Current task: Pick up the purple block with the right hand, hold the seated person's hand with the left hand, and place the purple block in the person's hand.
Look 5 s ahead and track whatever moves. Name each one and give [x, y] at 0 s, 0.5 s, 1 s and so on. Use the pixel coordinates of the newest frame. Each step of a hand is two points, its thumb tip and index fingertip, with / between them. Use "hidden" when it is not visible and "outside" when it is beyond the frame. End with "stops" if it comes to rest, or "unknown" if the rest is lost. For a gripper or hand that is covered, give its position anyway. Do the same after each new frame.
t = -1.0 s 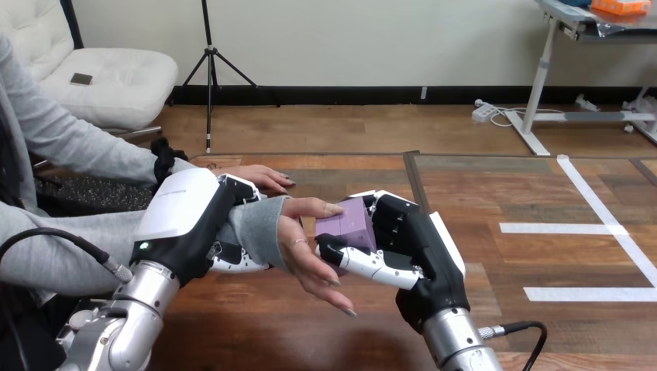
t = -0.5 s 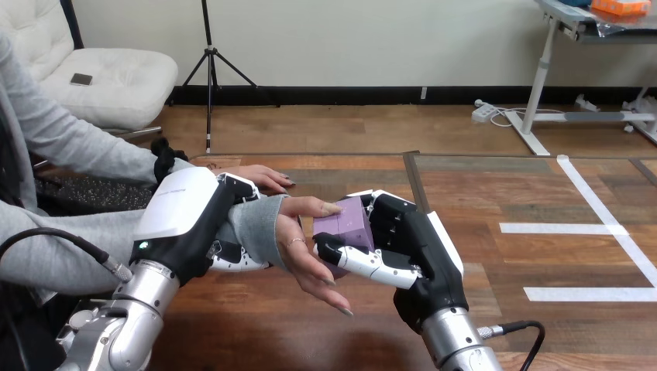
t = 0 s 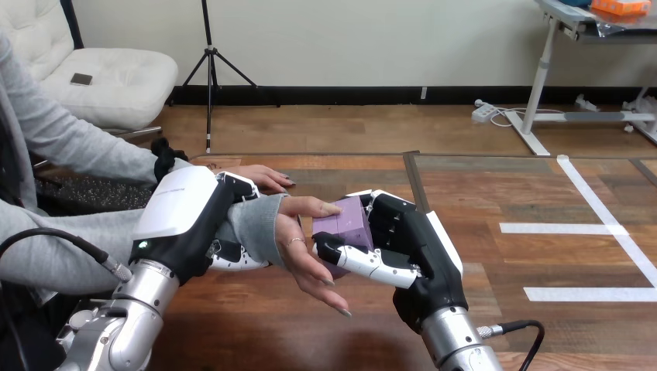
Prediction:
purple block: [343, 237] [342, 238] [340, 235] [348, 209] [356, 192] [356, 182] [358, 190] [354, 222] [328, 274] [271, 272] [245, 270]
left robot hand: [285, 256] [285, 255] [284, 253] [292, 244] [302, 241] [307, 247] [308, 253] [302, 265] [283, 263] [244, 251] [201, 261]
right robot hand: [314, 240]/[335, 208] [313, 241]/[333, 208] [314, 234]/[327, 205] [320, 220]/[321, 201] [354, 195]/[331, 193] [406, 171]/[355, 181] [436, 173]/[378, 166] [468, 168]/[385, 157] [495, 170]/[407, 157] [519, 189]/[427, 171] [542, 217]/[445, 196]
human hand on the left: [340, 209]/[337, 246] [340, 212]/[336, 247] [339, 208]/[335, 243] [344, 181]/[348, 210] [350, 162]/[355, 189] [349, 152]/[359, 179] [346, 163]/[360, 188] [346, 212]/[359, 230] [328, 264]/[337, 283] [265, 263]/[279, 279] [240, 261]/[257, 274]

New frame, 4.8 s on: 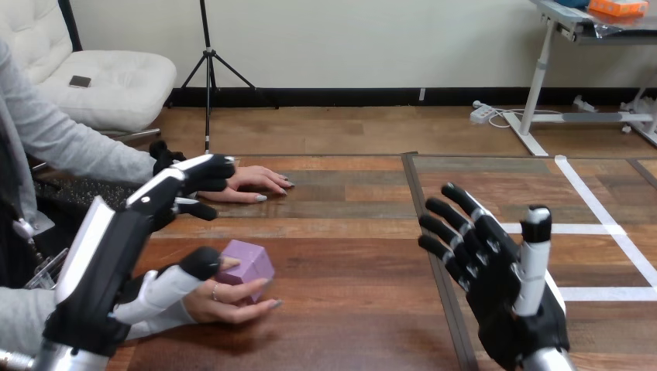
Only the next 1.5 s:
left robot hand: [218, 256] [177, 267] [159, 278] [163, 278]
right robot hand: [539, 208]/[445, 189] [546, 230]/[447, 207] [554, 240]/[445, 213] [558, 245]/[446, 215]

